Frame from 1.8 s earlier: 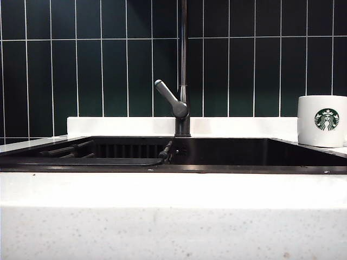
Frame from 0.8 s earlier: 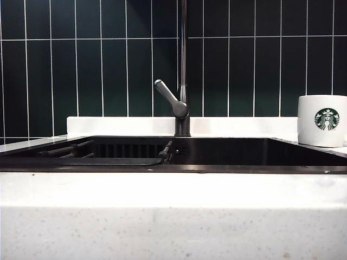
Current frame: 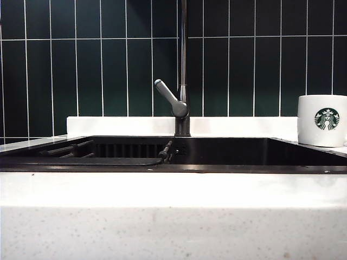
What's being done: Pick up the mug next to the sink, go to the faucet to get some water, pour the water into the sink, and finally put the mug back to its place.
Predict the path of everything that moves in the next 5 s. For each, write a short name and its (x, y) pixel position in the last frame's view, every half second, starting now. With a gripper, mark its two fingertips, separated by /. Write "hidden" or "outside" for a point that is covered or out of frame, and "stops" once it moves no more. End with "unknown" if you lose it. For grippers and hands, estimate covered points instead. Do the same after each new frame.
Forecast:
white Starbucks mug: (323, 121) (323, 121) (323, 121) (323, 121) (323, 121) (323, 121) (323, 121) (325, 121) (328, 116) (295, 95) (249, 72)
left gripper: outside (50, 40)/(47, 43) (78, 60)/(74, 63) (98, 72)/(92, 76) (106, 77)/(100, 82) (107, 78)/(102, 83) (109, 79)/(103, 83) (109, 80)/(103, 84) (109, 80)/(103, 84) (117, 78)/(111, 83) (133, 81)/(128, 85)
right gripper: outside outside outside outside (334, 101)/(325, 106) (335, 109)/(325, 113) (337, 113)/(326, 116) (337, 111)/(329, 115) (339, 104)/(332, 109) (309, 82)/(304, 91) (265, 57)/(264, 71)

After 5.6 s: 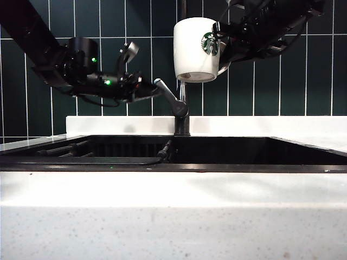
white Starbucks mug: (198, 50) (195, 38) (191, 36) (188, 39) (184, 43) (184, 44) (185, 46) (192, 53) (218, 72) (239, 86) (254, 95)
left gripper: (162, 90)/(158, 93) (166, 82)/(162, 85) (167, 80)/(162, 84) (167, 79)/(163, 84) (169, 79)/(164, 83) (168, 83)/(163, 88) (163, 83)/(159, 88) (152, 64)/(149, 69) (134, 13)/(129, 18) (105, 23)/(101, 25) (86, 31)/(82, 33)
right gripper: (214, 29)/(217, 51) (212, 18)/(215, 41) (208, 16)/(211, 38) (206, 19)/(208, 41) (204, 22)/(206, 45) (204, 23)/(206, 46) (205, 25)/(207, 47) (211, 32)/(213, 51) (234, 54)/(232, 62) (251, 70)/(247, 75) (267, 84)/(257, 86)

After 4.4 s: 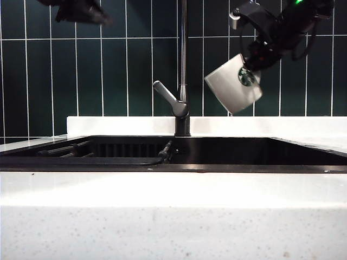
white Starbucks mug: (234, 84) (250, 92) (260, 99) (255, 102) (243, 101) (239, 101) (247, 96) (273, 86) (298, 91) (319, 109) (321, 118)
left gripper: (111, 20)/(106, 23) (92, 29)/(87, 31) (73, 42)/(67, 45) (64, 48)/(58, 51) (66, 47)/(60, 49) (68, 47)/(61, 49) (62, 47)/(56, 50) (52, 46)/(46, 49) (40, 54)/(34, 56) (28, 66)/(23, 68) (26, 60)/(21, 62)
right gripper: (247, 66)/(243, 72) (262, 80)/(254, 83) (275, 88)/(261, 89) (274, 89)/(255, 90) (265, 88)/(245, 89) (262, 88)/(241, 89) (266, 82)/(250, 86) (281, 70)/(276, 78) (301, 75)/(299, 84) (322, 94)/(317, 102) (324, 101)/(318, 107)

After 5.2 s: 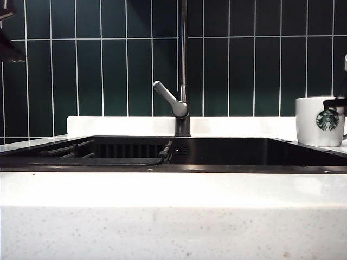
left gripper: (25, 57)/(20, 60) (23, 54)/(17, 57) (23, 61)/(17, 64) (12, 44)/(7, 47) outside outside outside outside outside outside outside
right gripper: (325, 104)/(319, 109) (329, 100)/(324, 105) (340, 69)/(346, 78) (342, 30)/(346, 39) outside outside outside outside outside outside outside

